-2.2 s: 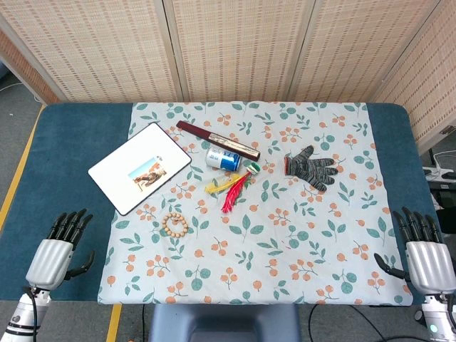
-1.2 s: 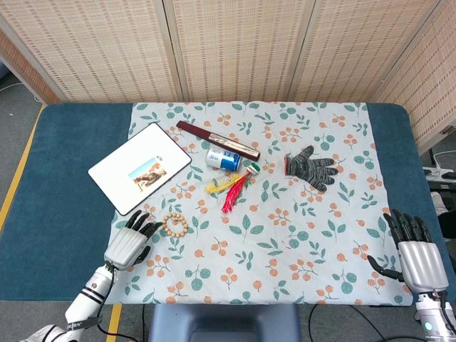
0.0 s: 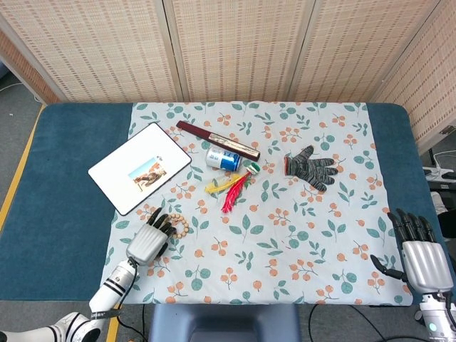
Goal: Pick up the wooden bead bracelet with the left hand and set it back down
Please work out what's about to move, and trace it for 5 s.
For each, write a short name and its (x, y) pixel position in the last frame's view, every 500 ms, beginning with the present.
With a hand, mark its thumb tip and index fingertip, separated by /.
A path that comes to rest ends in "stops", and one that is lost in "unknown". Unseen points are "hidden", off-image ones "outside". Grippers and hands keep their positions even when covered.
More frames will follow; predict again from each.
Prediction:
wooden bead bracelet: (176, 226) (175, 227) (172, 228) (167, 229) (150, 210) (125, 191) (117, 183) (123, 167) (122, 169) (128, 182) (128, 185)
left robot hand: (167, 244)/(175, 231) (167, 240)/(175, 229) (167, 239)/(173, 231) (166, 238)/(171, 231) (155, 216)/(158, 206) (126, 196)/(130, 186) (113, 183)/(120, 184) (116, 161)/(130, 174) (109, 160)/(131, 176) (116, 172)/(135, 189) (127, 180)/(136, 192)

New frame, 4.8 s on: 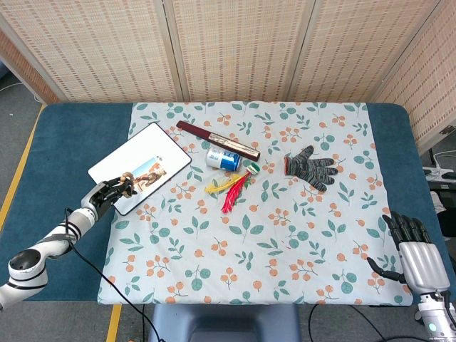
wooden bead bracelet: (128, 185) (128, 185) (130, 186) (132, 188) (133, 189) (134, 190) (137, 191) stops
left robot hand: (126, 179)/(135, 192) (126, 180)/(138, 193) (122, 179)/(139, 194) (128, 182)/(141, 196) (132, 184)/(143, 198) (135, 185)/(147, 197) (137, 186)/(150, 196) stops

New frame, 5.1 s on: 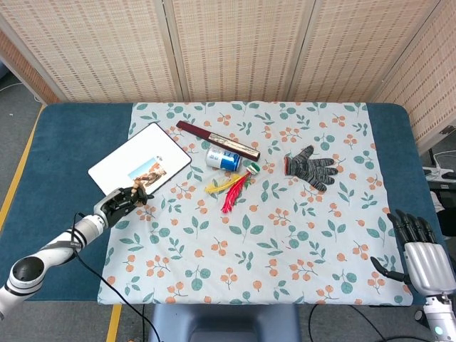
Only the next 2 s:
wooden bead bracelet: (138, 193) (140, 195) (147, 211) (162, 223) (173, 223)
left robot hand: (135, 189)/(153, 197) (135, 190)/(154, 199) (145, 217)/(156, 220) (159, 240)/(169, 228) (161, 243)/(172, 218)

